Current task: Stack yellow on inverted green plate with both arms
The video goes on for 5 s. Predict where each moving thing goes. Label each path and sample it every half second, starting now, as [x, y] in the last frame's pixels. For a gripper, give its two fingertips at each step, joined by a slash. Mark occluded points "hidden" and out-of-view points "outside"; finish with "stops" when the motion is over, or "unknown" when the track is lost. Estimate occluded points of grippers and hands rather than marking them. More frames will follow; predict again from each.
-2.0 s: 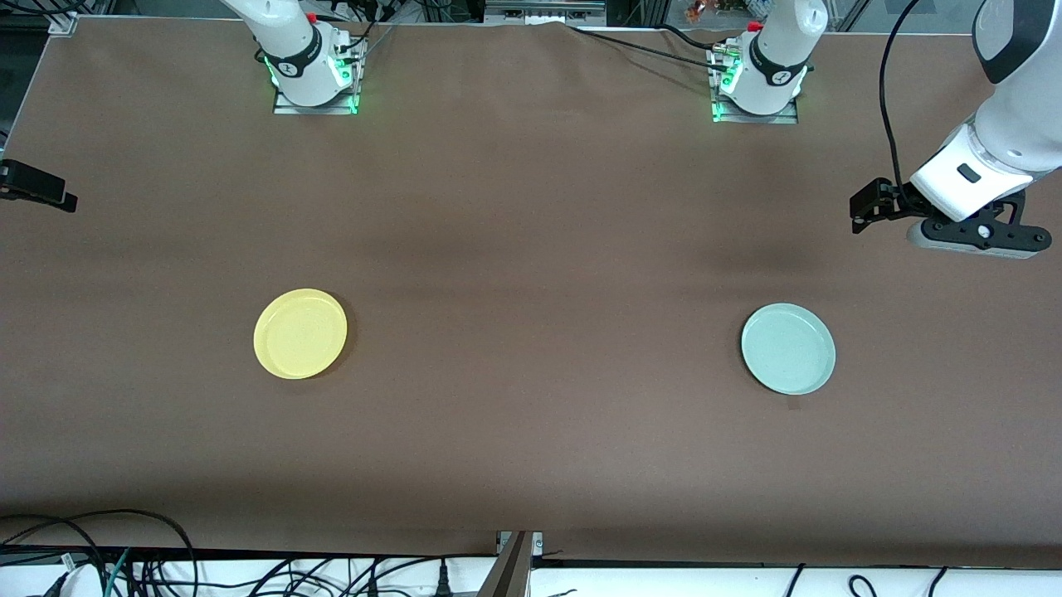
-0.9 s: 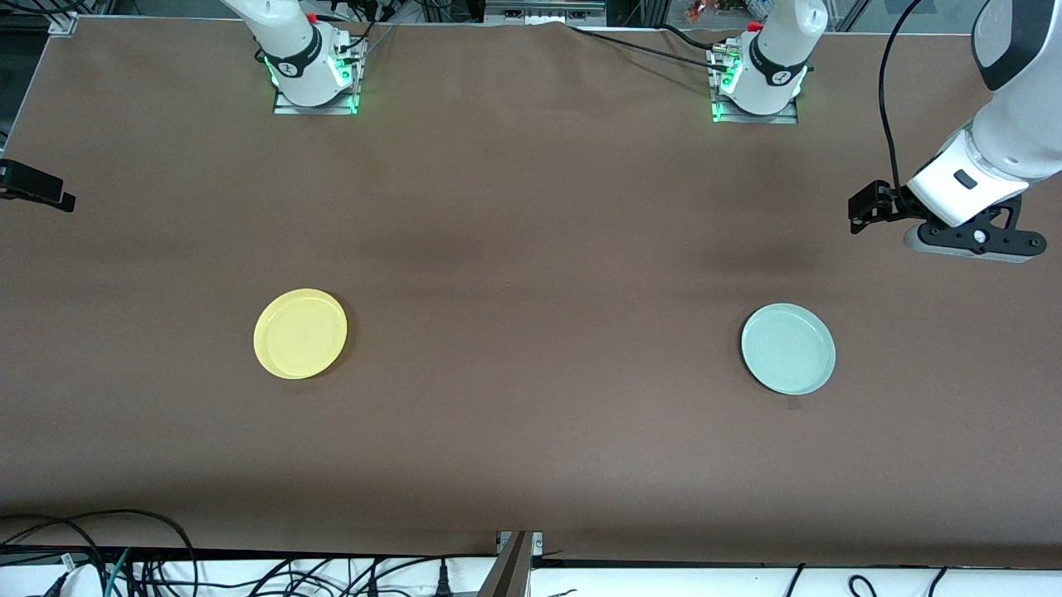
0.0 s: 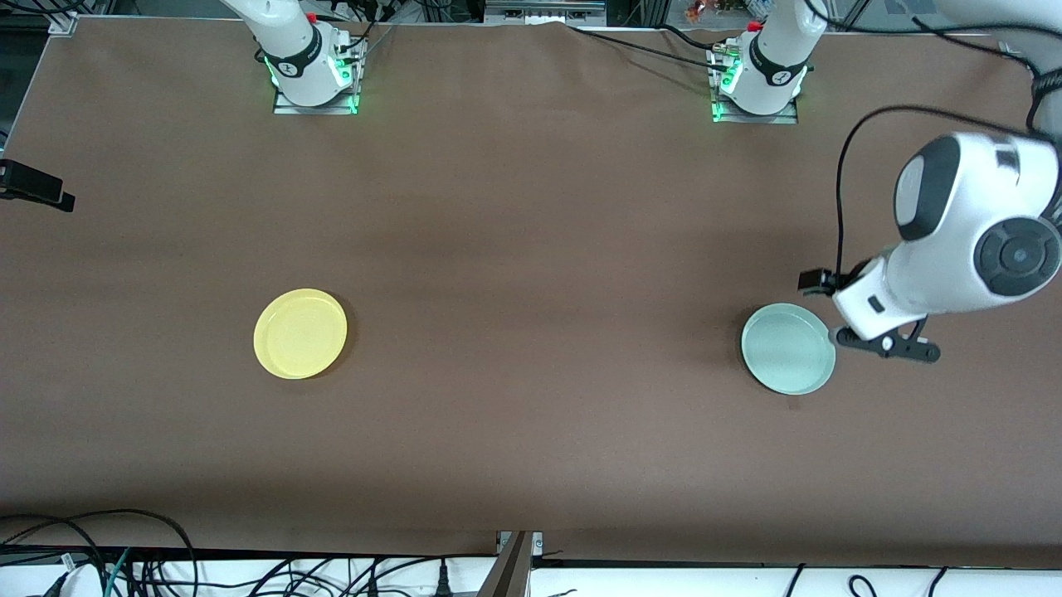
green plate: [788, 348] [788, 348] [788, 348] [786, 346] [785, 343] [785, 334] [769, 316] [734, 285] [686, 260] [665, 262] [650, 263]
robot's left gripper: [807, 291]/[864, 302] [816, 350]/[862, 376] [812, 360]/[845, 394] [808, 355]/[833, 382] [821, 367]/[823, 370] [820, 368]/[821, 370] [811, 354]/[812, 356] [767, 318]/[768, 319] [700, 266]/[701, 267] [669, 256]/[670, 256] [651, 248]/[652, 248]
robot's right gripper: outside/[68, 204] outside/[61, 204] outside/[61, 204] outside/[61, 204] outside/[61, 204] outside/[63, 205] [24, 241]/[89, 245] [129, 311]/[179, 314] [196, 339]/[237, 344] [226, 336]/[262, 344] [240, 332]/[275, 340]

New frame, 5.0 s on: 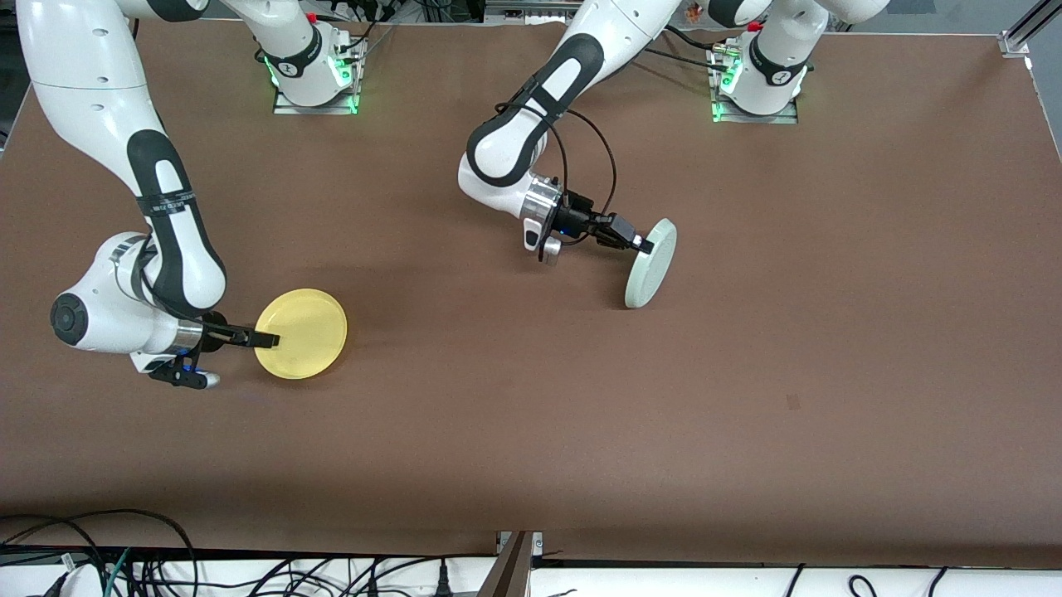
green plate: [650, 264] [638, 259] [620, 260] [605, 257] [591, 253] [582, 265] stops
yellow plate: [300, 333] [300, 335] [299, 348] [294, 350] [288, 353] [278, 345] [314, 335] [418, 355] [499, 356] [543, 344] [574, 325]
robot's left gripper: [652, 249]/[653, 248] [638, 238]/[638, 237] [624, 240]/[624, 239] [612, 231]/[612, 231] [572, 229]/[586, 224] [526, 239]/[571, 242] [605, 282]/[661, 291] [768, 300]/[832, 317] [883, 245]/[952, 258] [904, 228]/[972, 237] [880, 222]/[948, 232]
robot's right gripper: [239, 333]/[274, 340] [252, 333]/[272, 338] [258, 339]/[260, 339] [250, 345]/[251, 345] [244, 343]/[245, 344] [231, 334]/[232, 334] [270, 329]/[271, 329] [376, 339]/[377, 339] [458, 336]/[459, 336] [510, 323]/[511, 323] [533, 308]/[534, 309]

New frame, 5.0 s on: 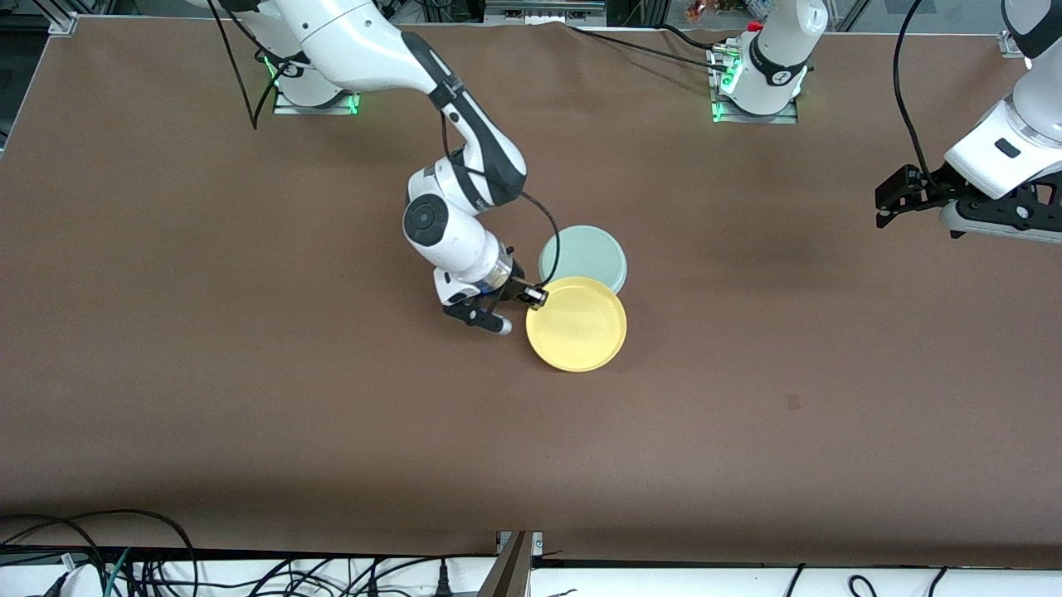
yellow plate: [576, 323] [584, 289] [579, 268] stops
robot's right gripper: [535, 306]/[536, 306] [549, 269]/[550, 270] [539, 252]/[540, 252] [541, 241]/[542, 241] [543, 244]/[544, 245] [533, 252]/[548, 256] [419, 273]/[465, 283] [279, 281]/[330, 287] [164, 260]/[222, 263] [102, 244]/[161, 241] [45, 188]/[114, 184]

